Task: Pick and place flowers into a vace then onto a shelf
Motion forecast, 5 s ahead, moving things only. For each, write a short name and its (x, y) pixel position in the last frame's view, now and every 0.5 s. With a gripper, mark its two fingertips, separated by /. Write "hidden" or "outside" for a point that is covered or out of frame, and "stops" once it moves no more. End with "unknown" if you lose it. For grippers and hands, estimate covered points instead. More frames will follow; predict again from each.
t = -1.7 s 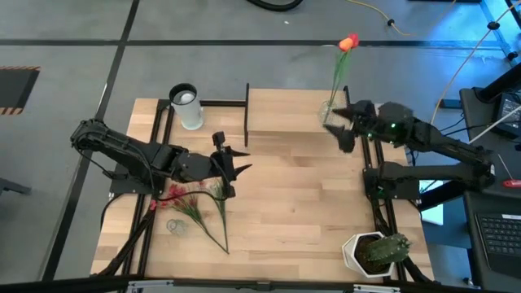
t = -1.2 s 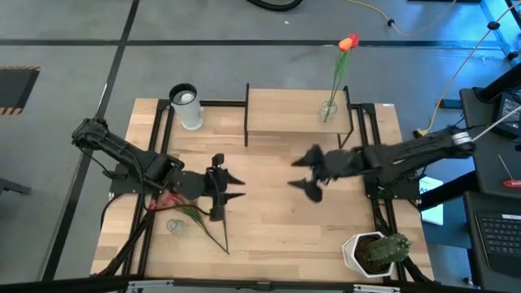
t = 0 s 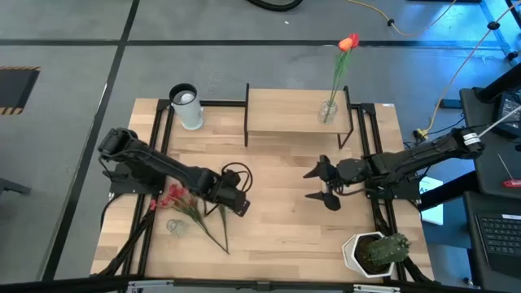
white flower sprig: (219, 202) (219, 202) (219, 202) (219, 202) (222, 202) (228, 200) (238, 184) (231, 176) (219, 170) (202, 180) (181, 165)
red flower sprig: (187, 209) (187, 209) (187, 209) (187, 209) (187, 209) (190, 208) (209, 198) (222, 183) (233, 168) stops
robot's left gripper: (233, 197)/(237, 200) (227, 204)/(235, 209) (216, 203)/(227, 205) (215, 207)/(226, 207) (220, 206)/(230, 206) (227, 205)/(228, 205) (235, 194)/(235, 194) (236, 174)/(236, 174) (232, 179)/(232, 179) (212, 200)/(212, 200) (190, 184)/(190, 184)
robot's right gripper: (306, 197)/(304, 179) (307, 197)/(305, 179) (307, 195)/(305, 176) (306, 192)/(304, 173) (306, 192)/(304, 173) (306, 192)/(304, 173) (306, 192)/(304, 173) (304, 189)/(303, 171) (299, 185)/(298, 167) (296, 175)/(297, 158) (295, 167)/(297, 152)

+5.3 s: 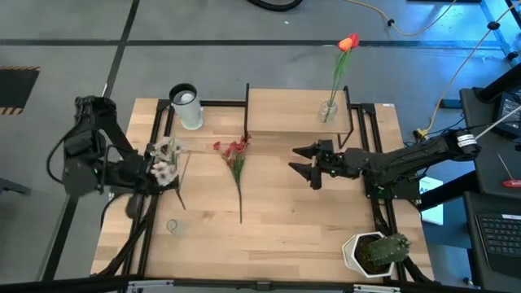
white flower sprig: (168, 165) (129, 161) (137, 167) (153, 185) (164, 189) (173, 191) (179, 195) (179, 199) (178, 199) (176, 201) (169, 208)
robot's left gripper: (180, 185)/(180, 185) (156, 180)/(156, 180) (159, 188)/(159, 188) (167, 203)/(166, 203) (172, 207)/(172, 207) (176, 207)/(176, 207) (181, 210)/(181, 210) (180, 216)/(179, 217) (180, 215)/(180, 215) (180, 216)/(177, 220) (176, 222)/(172, 226)

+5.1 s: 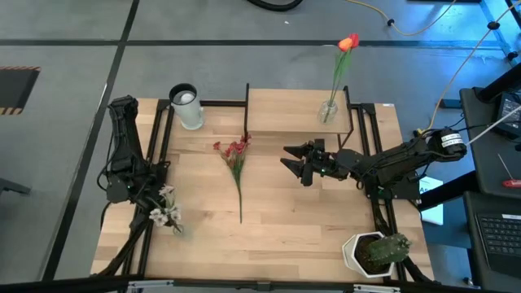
robot's left gripper: (175, 222)/(172, 226) (169, 229)/(166, 231) (165, 230)/(165, 231) (183, 207)/(184, 207) (192, 167)/(192, 167) (191, 162)/(192, 164) (193, 166)/(193, 169) (193, 169)/(194, 171) (194, 174)/(194, 176) (194, 179)/(194, 181) (194, 178)/(194, 181)
robot's right gripper: (281, 160)/(284, 149) (281, 160)/(284, 149) (281, 160)/(284, 148) (280, 160)/(284, 148) (280, 161)/(284, 148) (280, 161)/(284, 148) (280, 161)/(284, 148) (279, 164)/(282, 150) (253, 163)/(265, 150) (235, 179)/(249, 168) (237, 183)/(252, 174)

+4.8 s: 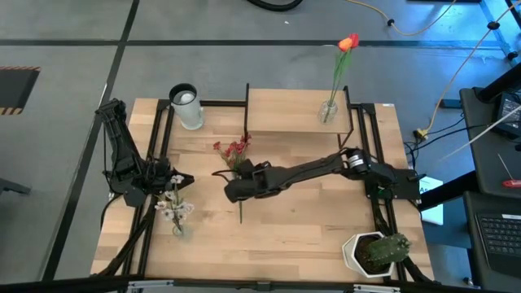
red flower sprig: (235, 165) (235, 165) (235, 165) (235, 165) (235, 165) (235, 165) (238, 171) (246, 181) (257, 184) stops
robot's left gripper: (194, 178)/(194, 181) (194, 178)/(194, 181) (194, 178)/(194, 180) (194, 178)/(194, 181) (194, 178)/(194, 181) (194, 178)/(194, 181) (194, 178)/(194, 181) (194, 178)/(194, 181) (194, 179)/(194, 182) (194, 190)/(193, 197) (188, 203)/(184, 213)
robot's right gripper: (235, 181)/(250, 171) (235, 185)/(250, 177) (233, 188)/(247, 179) (233, 190)/(247, 180) (234, 192)/(246, 184) (236, 192)/(243, 187) (246, 192)/(246, 192) (270, 198)/(270, 198) (278, 202)/(278, 202) (279, 203)/(279, 203) (274, 202)/(274, 202)

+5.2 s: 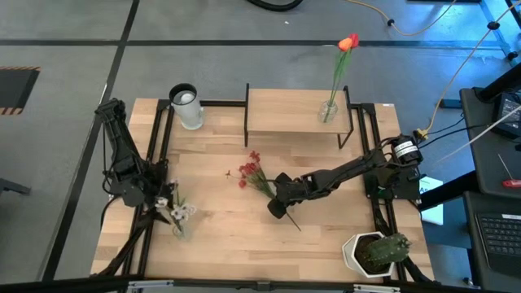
white flower sprig: (177, 209) (177, 209) (177, 211) (191, 214) (203, 200) (209, 176) (219, 170) (230, 163) stops
red flower sprig: (259, 182) (260, 182) (260, 182) (260, 182) (265, 176) (269, 168) (269, 167) (269, 165) (269, 166) (265, 167) (287, 146)
small clear glass vase: (182, 232) (182, 232) (182, 232) (184, 232) (195, 219) (212, 198) (221, 195) (229, 191) stops
robot's left gripper: (178, 215)/(172, 224) (179, 220)/(171, 229) (184, 227)/(176, 237) (190, 229)/(184, 238) (200, 221)/(198, 227) (223, 184)/(223, 191) (231, 187)/(231, 192) (232, 186)/(232, 194) (229, 186)/(230, 197) (207, 181)/(208, 191) (205, 181)/(206, 191)
robot's right gripper: (274, 202)/(274, 202) (274, 202)/(274, 202) (274, 202)/(274, 202) (274, 202)/(274, 201) (279, 199)/(279, 199) (279, 186)/(279, 186) (278, 186)/(278, 186) (278, 187)/(278, 187) (279, 188)/(279, 188) (275, 189)/(276, 189) (291, 179)/(292, 179)

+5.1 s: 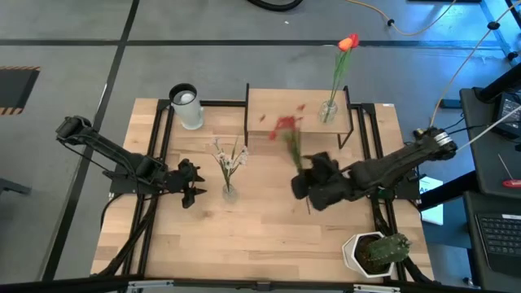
red flower sprig: (291, 142) (288, 128) (251, 148) (223, 159) (213, 158) (208, 160) (206, 163) (203, 166) (207, 166) (213, 164) (210, 161)
robot's right gripper: (298, 172)/(298, 172) (283, 161)/(283, 161) (245, 175)/(245, 175) (218, 178)/(218, 178) (219, 172)/(219, 171) (219, 175)/(220, 174) (219, 179)/(220, 178) (219, 181)/(221, 179) (223, 183)/(226, 178) (225, 187)/(228, 182) (230, 197)/(233, 193)

